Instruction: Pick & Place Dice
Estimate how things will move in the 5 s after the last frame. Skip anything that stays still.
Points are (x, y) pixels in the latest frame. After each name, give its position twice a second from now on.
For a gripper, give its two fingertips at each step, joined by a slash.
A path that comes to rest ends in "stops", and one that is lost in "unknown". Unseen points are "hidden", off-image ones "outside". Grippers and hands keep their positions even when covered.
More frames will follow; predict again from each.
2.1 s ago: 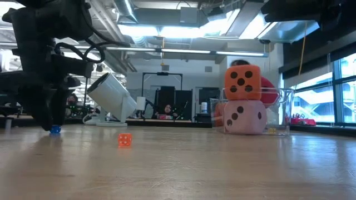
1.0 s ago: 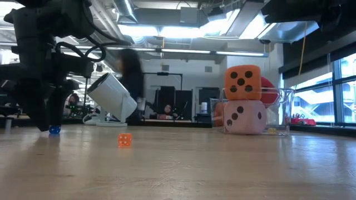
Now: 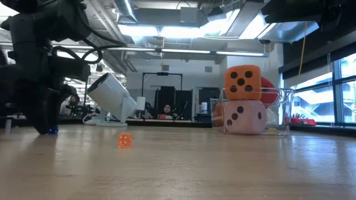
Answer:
robot's left gripper: (52, 135)/(44, 137) (54, 135)/(53, 135) (116, 94)/(116, 94) (170, 50)/(171, 49) (189, 67)/(190, 67) (214, 89)/(215, 89) (217, 88)/(218, 87) (220, 87)/(221, 86) (219, 87)/(221, 86) (219, 88)/(221, 87) (196, 74)/(197, 71)
robot's right gripper: (263, 14)/(266, 22) (261, 11)/(265, 19) outside outside outside outside outside outside outside stops

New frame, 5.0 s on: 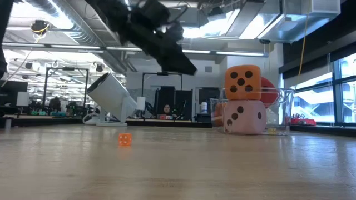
robot's left gripper: (196, 74)/(197, 71) (171, 59)/(170, 53) (152, 78)/(151, 74) (136, 90)/(134, 86) (124, 97)/(119, 93) (118, 138)/(113, 137) (123, 137)/(119, 137) (123, 138)/(118, 138) (126, 146)/(126, 146) (154, 117)/(153, 116) (198, 53)/(199, 53)
robot's right gripper: outside outside outside/(265, 0) outside/(265, 1) outside/(265, 5) stops

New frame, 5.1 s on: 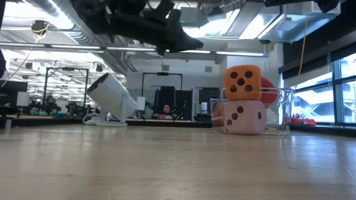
robot's left gripper: (201, 47)/(201, 46) (192, 45)/(192, 45) (219, 69)/(219, 68) (225, 85)/(225, 85) (225, 89)/(227, 87) (223, 91)/(227, 89) (225, 58)/(226, 54) (215, 32)/(215, 29) (177, 27)/(177, 25) (141, 23)/(140, 20) (132, 27)/(131, 25)
robot's right gripper: outside/(265, 5) outside/(263, 6) (254, 4)/(259, 11) (250, 8)/(256, 15) (248, 10)/(254, 16) (248, 10)/(254, 16) (248, 7)/(254, 13) (255, 0)/(260, 4) (255, 5)/(260, 8) (264, 2)/(264, 2) outside

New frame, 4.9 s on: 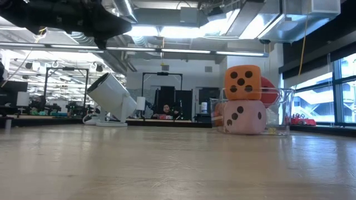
robot's left gripper: (133, 28)/(132, 25) (129, 32)/(128, 30) (119, 32)/(119, 31) (105, 45)/(105, 43) (104, 50)/(103, 48) stops
robot's right gripper: outside outside (261, 9)/(261, 10) (261, 28)/(261, 29) (265, 39)/(264, 39) (266, 48)/(265, 48) (266, 52)/(265, 52) stops

